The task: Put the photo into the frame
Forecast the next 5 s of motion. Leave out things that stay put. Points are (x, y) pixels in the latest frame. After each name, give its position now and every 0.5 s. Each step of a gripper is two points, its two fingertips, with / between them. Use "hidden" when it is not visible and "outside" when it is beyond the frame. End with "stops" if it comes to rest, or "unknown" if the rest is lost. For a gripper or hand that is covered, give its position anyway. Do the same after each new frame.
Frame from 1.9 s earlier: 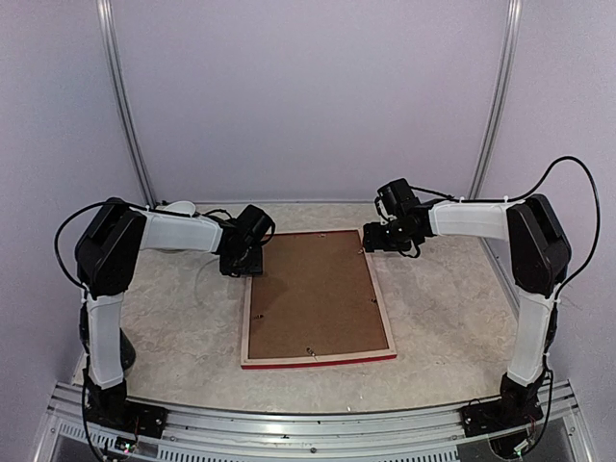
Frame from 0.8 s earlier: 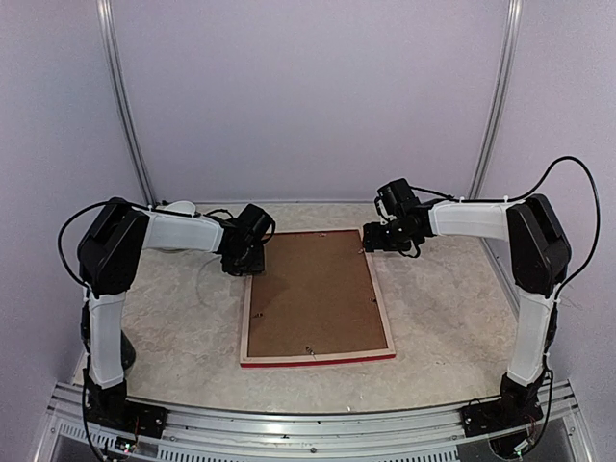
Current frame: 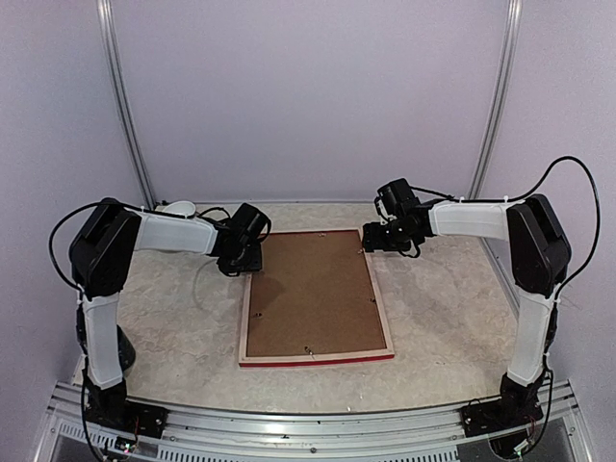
robot's left gripper: (240, 265)/(253, 264) (243, 266)/(257, 264) (244, 266)/(257, 265) (247, 266)/(255, 265) (246, 265)/(255, 265) (239, 258)/(255, 255) (233, 258)/(253, 255) (224, 286)/(247, 285) (228, 290)/(251, 289) (233, 290)/(253, 289) (237, 296)/(254, 295)
robot's right gripper: (364, 244)/(388, 244) (364, 244)/(387, 244) (364, 244)/(387, 244) (364, 244)/(387, 244) (364, 244)/(387, 244) (362, 244)/(388, 244) (364, 244)/(396, 242) (367, 247)/(399, 245) (367, 259)/(399, 256) (367, 265)/(398, 262) (365, 267)/(396, 265)

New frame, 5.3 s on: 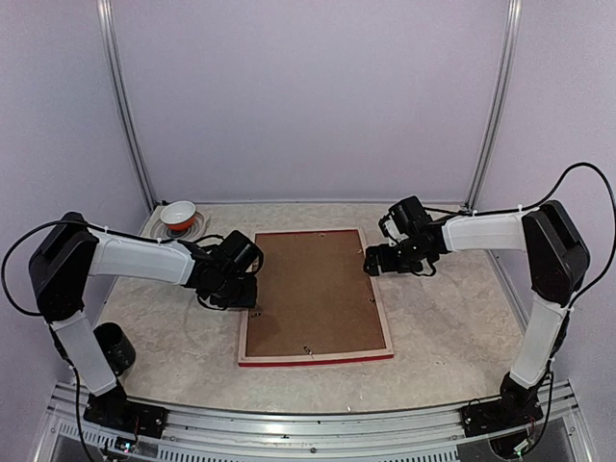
red-edged wooden picture frame: (313, 297) (313, 297) (313, 297) (314, 294) (318, 288) (321, 283) stops
robot's left gripper: (239, 300)/(254, 300) (243, 300)/(252, 300) (243, 299)/(250, 299) (247, 296)/(251, 295) (253, 286)/(258, 285) (255, 274)/(263, 273) (253, 279)/(264, 277) (251, 292)/(266, 292) stops
robot's right gripper: (366, 268)/(397, 266) (365, 272)/(396, 270) (359, 276)/(389, 276) (355, 278)/(384, 278) (350, 269)/(379, 270) (353, 265)/(383, 265) (356, 253)/(386, 252) (359, 258)/(389, 257) (359, 262)/(390, 261) stops

